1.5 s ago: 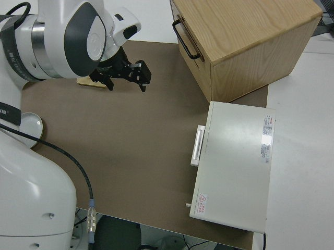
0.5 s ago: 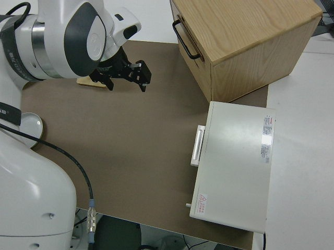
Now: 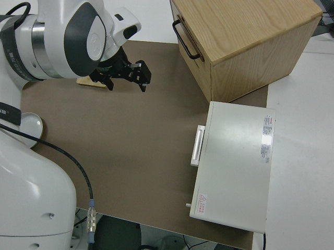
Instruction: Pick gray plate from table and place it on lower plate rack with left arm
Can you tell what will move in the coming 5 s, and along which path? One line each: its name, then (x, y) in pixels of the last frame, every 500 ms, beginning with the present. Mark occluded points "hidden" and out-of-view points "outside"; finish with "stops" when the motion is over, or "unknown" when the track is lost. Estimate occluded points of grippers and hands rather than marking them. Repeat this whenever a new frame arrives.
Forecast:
gray plate: (26, 131) (26, 131) (26, 131) (26, 131) (26, 131) (26, 130) (27, 129) (26, 127) (25, 124) (23, 121) hidden

